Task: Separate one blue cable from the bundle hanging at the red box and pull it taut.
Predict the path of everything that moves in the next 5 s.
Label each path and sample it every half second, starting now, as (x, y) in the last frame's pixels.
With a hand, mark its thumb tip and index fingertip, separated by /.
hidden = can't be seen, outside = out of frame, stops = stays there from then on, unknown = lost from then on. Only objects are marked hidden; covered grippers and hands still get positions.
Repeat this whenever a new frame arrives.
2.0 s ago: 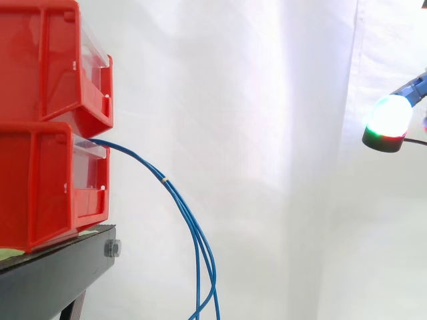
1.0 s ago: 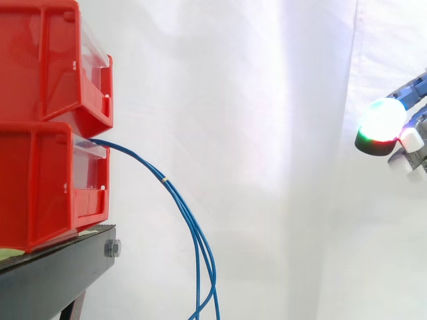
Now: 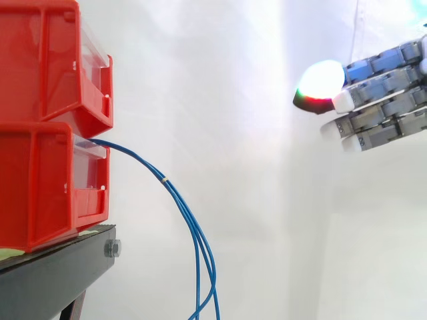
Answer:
five-fingered robot hand: (415, 3)/(316, 83) (393, 47)/(304, 125) (365, 93)/(278, 166) (340, 123)/(251, 193) (319, 129)/(228, 201) (297, 137)/(201, 212) (278, 149)/(178, 227) (263, 161)/(159, 240) (259, 162)/(153, 234) (254, 165)/(154, 228) (249, 168)/(156, 221)

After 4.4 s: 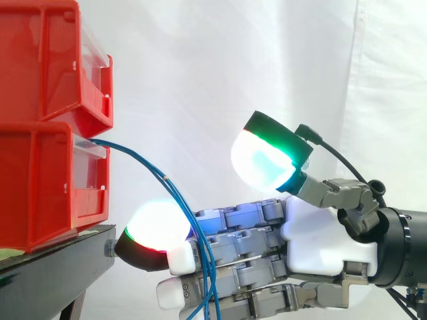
single blue cable: (187, 205) (189, 203) (192, 200) (194, 197) (199, 194) (204, 187) (212, 182) (220, 177) (226, 175) (235, 168) (243, 158)
tied pair of blue cables: (183, 205) (186, 204) (189, 202) (192, 199) (196, 196) (202, 188) (210, 182) (217, 177) (223, 174) (234, 167) (241, 157)
five-fingered robot hand: (256, 164)/(153, 229) (250, 168)/(156, 222) (245, 171)/(158, 215) (240, 175)/(158, 209) (244, 172)/(165, 208) (248, 159)/(177, 207) (253, 155)/(189, 206) (259, 153)/(202, 205) (268, 162)/(213, 204) (277, 148)/(229, 197) (271, 148)/(240, 182)

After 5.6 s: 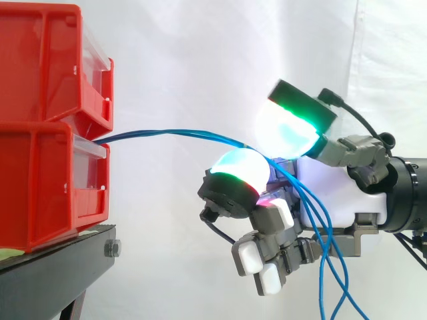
single blue cable: (251, 149) (249, 151) (237, 164) (228, 173) (221, 174) (217, 172) (205, 190) (202, 194) (203, 193) (202, 194) (212, 188)
tied pair of blue cables: (247, 147) (246, 150) (234, 162) (226, 172) (217, 176) (213, 175) (202, 192) (199, 196) (201, 194) (199, 197) (204, 197)
five-fingered robot hand: (280, 135)/(242, 171) (258, 138)/(238, 173) (258, 158)/(232, 189) (263, 180)/(233, 209) (259, 173)/(234, 214) (247, 155)/(230, 210) (236, 179)/(212, 245) (235, 179)/(205, 252) (240, 201)/(211, 247) (244, 215)/(210, 245) (266, 223)/(224, 237)

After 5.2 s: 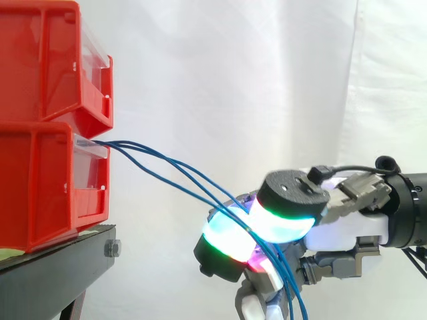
single blue cable: (216, 186) (221, 185) (226, 184) (225, 183) (225, 182) (224, 181) (225, 179) (226, 178) (228, 178) (230, 179) (234, 176)
tied pair of blue cables: (206, 197) (207, 194) (207, 190) (207, 190) (200, 194) (180, 208) stops
five-fingered robot hand: (276, 226)/(230, 234) (275, 216)/(231, 230) (259, 187)/(232, 221) (267, 196)/(232, 221) (266, 181)/(231, 220) (248, 158)/(227, 216) (245, 150)/(221, 209) (246, 154)/(220, 206) (247, 161)/(220, 203) (249, 169)/(221, 201) (250, 167)/(223, 197)

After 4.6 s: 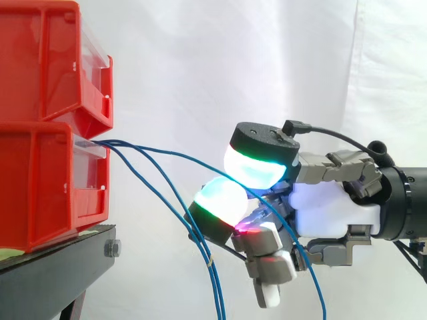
single blue cable: (231, 179) (235, 176) (240, 173) (243, 176) (243, 185) (243, 189) (243, 188) (242, 186) stops
five-fingered robot hand: (249, 170)/(221, 201) (251, 167)/(224, 197) (252, 163)/(227, 192) (253, 165)/(229, 193) (252, 173)/(228, 200) (252, 177)/(228, 204) (263, 184)/(239, 210) (271, 186)/(245, 213) (272, 184)/(245, 213) stops

